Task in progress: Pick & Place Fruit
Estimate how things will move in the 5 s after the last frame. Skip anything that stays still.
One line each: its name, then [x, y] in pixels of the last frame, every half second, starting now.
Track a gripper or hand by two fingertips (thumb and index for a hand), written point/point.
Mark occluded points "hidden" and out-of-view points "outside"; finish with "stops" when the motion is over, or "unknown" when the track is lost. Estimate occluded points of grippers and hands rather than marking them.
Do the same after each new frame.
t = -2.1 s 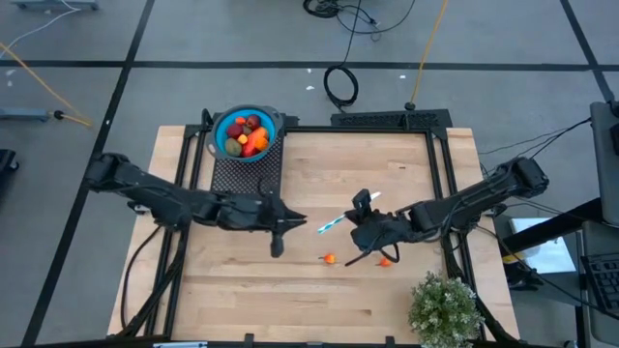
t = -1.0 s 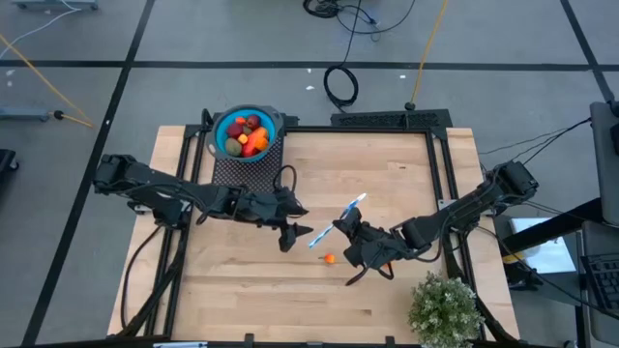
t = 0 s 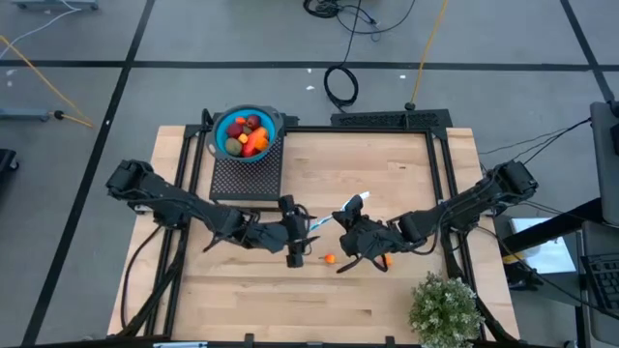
blue knife: [339, 212] [339, 213] [340, 213] [340, 214] [340, 215] [340, 215] [341, 215] [340, 217] [326, 217] [302, 201] [279, 187]
dark gray laptop: hidden hidden [59, 205] [82, 160] [110, 104] [116, 67] [116, 55] [125, 53] stops
hand on the left: outside outside [105, 200]/[103, 220] [125, 166]/[120, 182] [150, 124]/[143, 133] [144, 96]/[138, 103] [141, 85]/[136, 91] [139, 85]/[134, 90] stops
hand on the right: outside outside outside outside [161, 40]/[164, 43] [181, 25]/[185, 30] [189, 20]/[193, 25] [199, 18]/[203, 23] [197, 22]/[201, 27] stops
robot's left gripper: [317, 219]/[320, 236] [325, 218]/[326, 235] [325, 212]/[327, 228] [323, 205]/[326, 221] [322, 203]/[325, 219] [324, 208]/[325, 217] [324, 212]/[325, 214] [322, 217]/[322, 218] [315, 218]/[315, 220] [296, 205]/[297, 209] [269, 191]/[270, 193]
robot's right gripper: [333, 214]/[333, 213] [336, 214]/[336, 213] [336, 214]/[336, 214] [335, 214]/[335, 214] [333, 215]/[333, 215] [333, 215]/[333, 214] [333, 215]/[333, 214] [334, 218]/[333, 214] [344, 217]/[344, 206] [356, 220]/[357, 209] [355, 220]/[355, 210]

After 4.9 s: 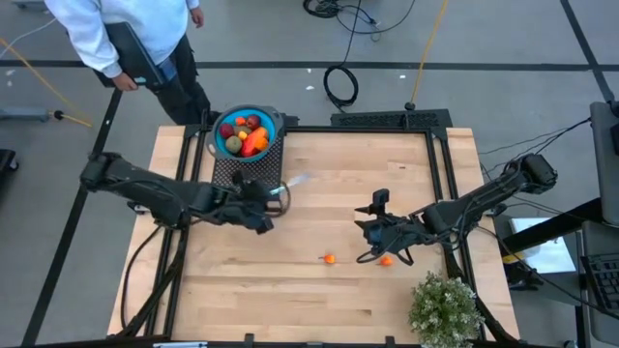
blue knife: [282, 188] [266, 187] [257, 186] [250, 178] [249, 176] stops
hand on the left: [136, 86]/[132, 91] [134, 86]/[130, 90] [130, 85]/[126, 90] [124, 83]/[121, 88] [130, 84]/[126, 89] [134, 85]/[131, 90] [131, 85]/[128, 90] stops
robot's left gripper: [273, 192]/[274, 194] [256, 191]/[257, 194] [244, 189]/[245, 192] [236, 183]/[237, 185] [235, 179]/[236, 182] [236, 184]/[237, 187] [234, 183]/[234, 184] [233, 183]/[233, 183] [233, 180]/[233, 180] [243, 200]/[243, 200] [260, 234]/[260, 234]
robot's right gripper: [355, 220]/[356, 210] [353, 222]/[353, 211] [353, 222]/[354, 211] [351, 224]/[351, 213] [350, 224]/[351, 213] [351, 224]/[351, 213] [349, 222]/[350, 211] [349, 221]/[350, 210] [349, 221]/[350, 210] [364, 238]/[361, 228] [383, 258]/[380, 247]

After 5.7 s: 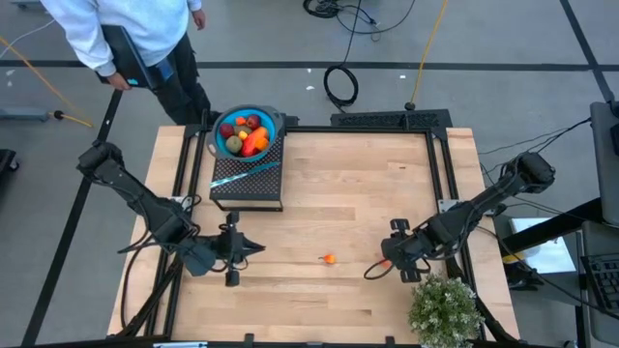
small orange-red pear: [385, 261] [385, 261] [385, 261] [385, 261] hidden hidden hidden [361, 214] [350, 204] [332, 189] [314, 173]
dark gray laptop: [120, 58] [120, 58] [119, 58] [119, 58] [120, 58] [121, 58] [121, 58] [123, 59] [138, 49] [162, 32] [186, 15]
hand on the left: [130, 86]/[127, 91] [129, 86]/[127, 91] [129, 86]/[126, 91] [129, 86]/[126, 91] [129, 87]/[126, 92] [130, 87]/[126, 92] [130, 87]/[126, 92] [130, 88]/[126, 92] [144, 79]/[140, 83] [166, 62]/[163, 67] [189, 44]/[186, 50]
hand on the right: [197, 24]/[201, 30] [197, 24]/[201, 30] [198, 24]/[202, 30] [199, 24]/[203, 30] [199, 25]/[202, 31] [198, 25]/[202, 31] [198, 25]/[202, 31] [200, 25]/[204, 30] [217, 22]/[221, 26] [242, 16]/[245, 20] [267, 10]/[270, 15]
robot's left gripper: [265, 249]/[265, 250] [262, 242]/[262, 244] [250, 228]/[250, 230] [248, 228]/[248, 230] [248, 228]/[248, 230] [248, 228]/[248, 230] [248, 228]/[248, 230] [248, 225]/[248, 227] [249, 218]/[249, 220] [240, 207]/[240, 209] [235, 203]/[235, 205]
robot's right gripper: [392, 263]/[390, 252] [390, 264]/[387, 250] [387, 263]/[385, 249] [388, 266]/[386, 252] [388, 263]/[385, 250] [385, 260]/[382, 253] [374, 249]/[372, 243] [365, 229]/[364, 223] [352, 208]/[352, 202] [340, 194]/[340, 187] [312, 178]/[313, 171]

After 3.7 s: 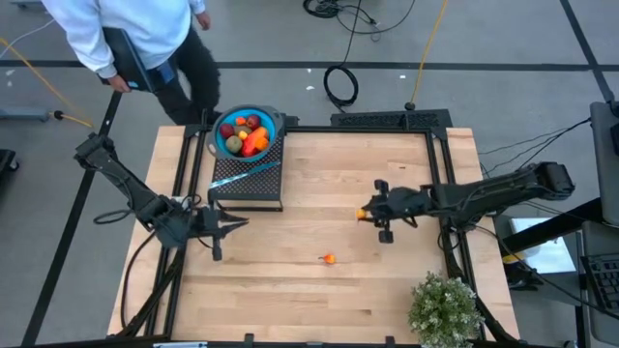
small orange-red pear: [361, 214] [343, 198] [325, 182] [306, 161] [289, 138] [280, 128] [272, 146] [263, 167] [264, 172] [264, 176] [265, 178]
dark gray laptop: [124, 59] [148, 42] [171, 25] [187, 17] stops
hand on the left: [131, 89]/[127, 93] [153, 72]/[149, 76] [175, 55]/[172, 60] [188, 45]/[185, 51] stops
hand on the right: [202, 25]/[206, 30] [227, 19]/[231, 24] [252, 13]/[255, 18] [270, 12]/[273, 17] [272, 15]/[276, 20] [269, 14]/[272, 19] stops
robot's left gripper: [249, 221]/[249, 223] [247, 215]/[247, 217] [236, 203]/[236, 205] [235, 203]/[235, 205] [235, 203]/[235, 205] [235, 203]/[235, 205] [235, 172]/[235, 174] [248, 165]/[250, 176] [261, 173]/[261, 185] [267, 173]/[266, 184] [270, 171]/[268, 183]
robot's right gripper: [359, 219]/[358, 213] [349, 203]/[349, 196] [329, 190]/[330, 183] [302, 167]/[303, 160] [287, 142]/[288, 135] [278, 131]/[279, 124] [269, 151]/[269, 144] [262, 171]/[260, 163] [262, 177]/[261, 169] [263, 180]/[261, 173] [264, 184]/[263, 176]

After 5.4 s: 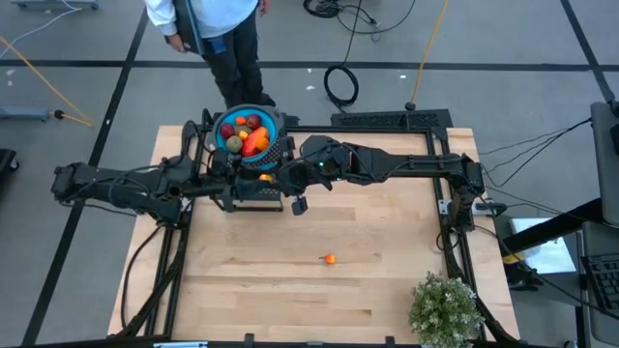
small orange-red pear: [265, 179] [266, 178] [267, 179] [265, 170] [263, 161] [263, 152] [265, 144] [265, 134] hidden hidden hidden
robot's left gripper: [270, 173]/[269, 182] [271, 174]/[269, 180] [269, 174]/[269, 180] [267, 170]/[267, 176] [265, 156]/[266, 161] [263, 148]/[264, 153] [262, 140]/[263, 145] [271, 131]/[274, 136] [256, 122]/[261, 127] [250, 129]/[255, 134] [248, 130]/[254, 135]
robot's right gripper: [264, 184]/[262, 176] [265, 185]/[263, 175] [273, 189]/[270, 175] [283, 182]/[281, 170] [297, 168]/[296, 167] [311, 166]/[311, 166] [339, 169]/[339, 169] [362, 174]/[362, 174] [373, 178]/[373, 178] stops

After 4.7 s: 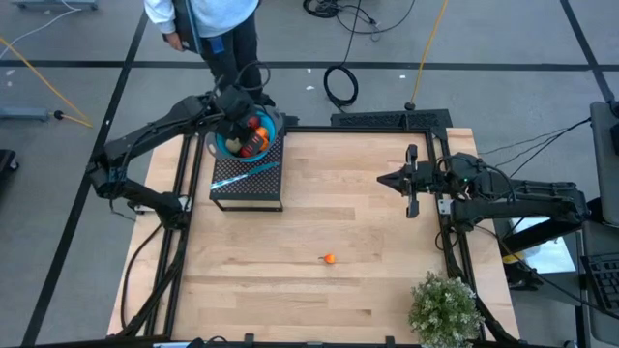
robot's left gripper: [249, 130]/[254, 135] [248, 130]/[254, 136] [245, 127]/[256, 138] [245, 124]/[256, 136] [255, 143]/[260, 159] [265, 173]/[267, 186] [263, 200]/[263, 204] [254, 215]/[254, 215] [245, 212]/[245, 212] [240, 210]/[240, 210] [239, 207]/[239, 207]
robot's right gripper: [378, 179]/[378, 179] [378, 179]/[378, 179] [377, 180]/[377, 180] [376, 181]/[376, 181] [367, 192]/[367, 192] [357, 213]/[357, 213] [344, 232]/[344, 232] [339, 239]/[339, 239] [333, 244]/[333, 244] [326, 250]/[325, 248] [331, 251]/[330, 249]

